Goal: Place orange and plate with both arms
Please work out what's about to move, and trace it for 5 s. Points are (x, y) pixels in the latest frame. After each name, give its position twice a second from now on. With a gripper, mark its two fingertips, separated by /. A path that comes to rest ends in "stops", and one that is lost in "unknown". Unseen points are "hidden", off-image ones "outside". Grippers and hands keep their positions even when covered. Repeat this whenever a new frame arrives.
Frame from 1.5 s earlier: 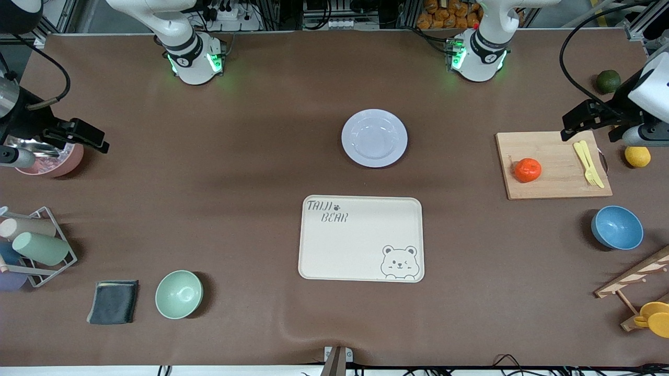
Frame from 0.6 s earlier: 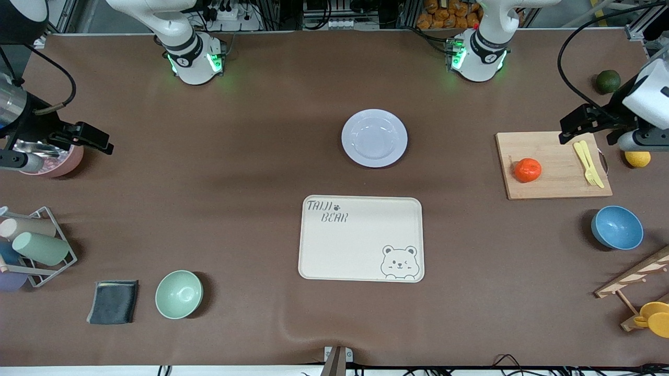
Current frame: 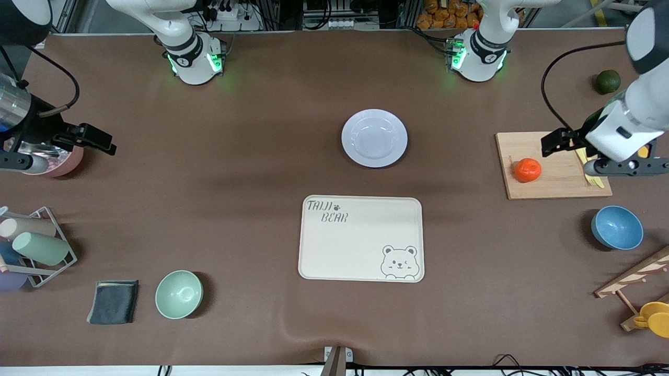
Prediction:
robot's left gripper: (545, 154)/(585, 154) (537, 170)/(570, 167) (530, 161)/(562, 160) (520, 163)/(551, 162) (528, 165)/(557, 166) (523, 165)/(551, 166) (516, 166)/(543, 169) (516, 171)/(536, 174) (514, 170)/(536, 175) (475, 155)/(500, 159) (388, 143)/(411, 143)
robot's right gripper: (74, 148)/(113, 151) (76, 150)/(115, 153) (77, 150)/(115, 153) (77, 150)/(115, 153) (77, 150)/(116, 153) (80, 151)/(118, 154) (90, 156)/(127, 159) (89, 162)/(124, 166) (104, 164)/(134, 167) (148, 167)/(172, 171) (173, 172)/(191, 178)

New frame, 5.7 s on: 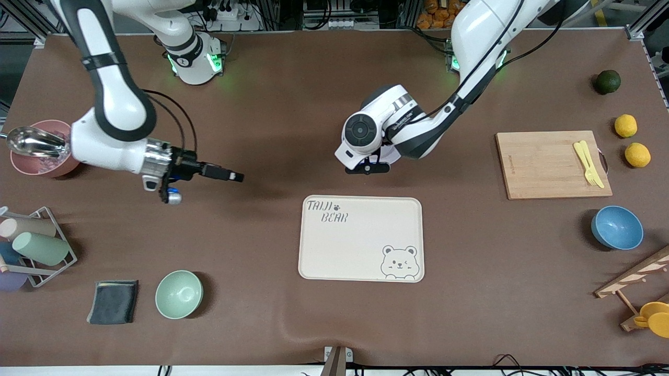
orange: hidden hidden hidden (367, 139) (367, 139) (367, 139) (367, 139) (367, 139) (368, 139) (371, 145) (371, 158)
white plate: (374, 138) (374, 138) (374, 138) (374, 138) (374, 138) (374, 138) (374, 138) (374, 138) (375, 138) (378, 143) (377, 155)
robot's left gripper: (359, 143)/(379, 142) (357, 142)/(376, 140) (354, 144)/(380, 140) (386, 173)/(416, 166) (429, 191)/(461, 184) (460, 205)/(494, 198) (487, 207)/(523, 203) (502, 187)/(540, 185) (532, 149)/(575, 149) (541, 133)/(584, 135) (542, 130)/(584, 132)
robot's right gripper: (233, 174)/(243, 178) (270, 166)/(279, 166) (288, 162)/(298, 159) (303, 156)/(313, 152) (319, 148)/(329, 143) (333, 139)/(341, 134) (335, 140)/(343, 135) (344, 134)/(352, 129) (350, 133)/(352, 132) (354, 135)/(355, 134) (355, 142)/(355, 142)

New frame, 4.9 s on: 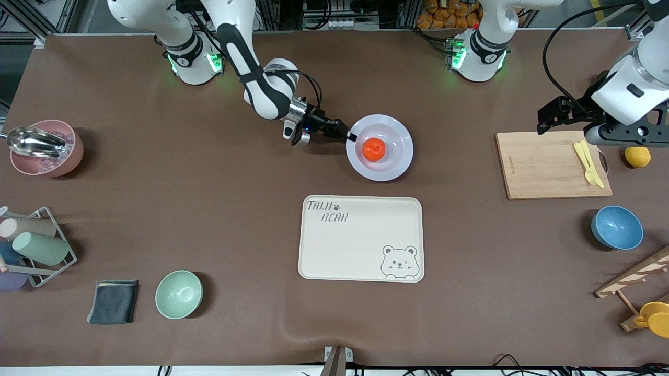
orange: (373, 149) (364, 186) (355, 223) (355, 243) stops
white plate: (379, 147) (369, 183) (359, 218) (358, 238) stops
robot's left gripper: (540, 131)/(583, 133) (548, 129)/(591, 130) (549, 129)/(592, 130) (546, 128)/(589, 130) (545, 128)/(588, 130) (544, 131)/(587, 133) (547, 139)/(595, 140) (551, 138)/(594, 138) (550, 136)/(594, 137) stops
robot's right gripper: (356, 139)/(356, 139) (349, 162)/(350, 162) (334, 207)/(335, 207) (337, 222)/(338, 222) (333, 222)/(337, 224) (317, 228)/(323, 230) (315, 228)/(322, 233) (307, 232)/(314, 238) (292, 230)/(300, 238) (242, 223)/(252, 231) (163, 204)/(181, 209)

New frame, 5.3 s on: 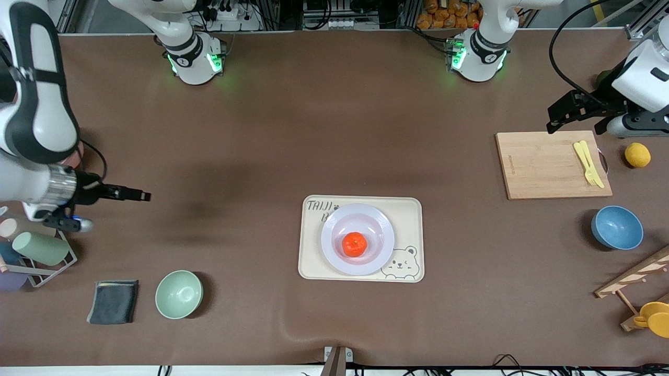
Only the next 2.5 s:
robot's right gripper: (124, 194)/(148, 197) (80, 157)/(115, 157) (68, 135)/(109, 137) (56, 160)/(99, 161) (71, 158)/(113, 160) (67, 157)/(109, 160)

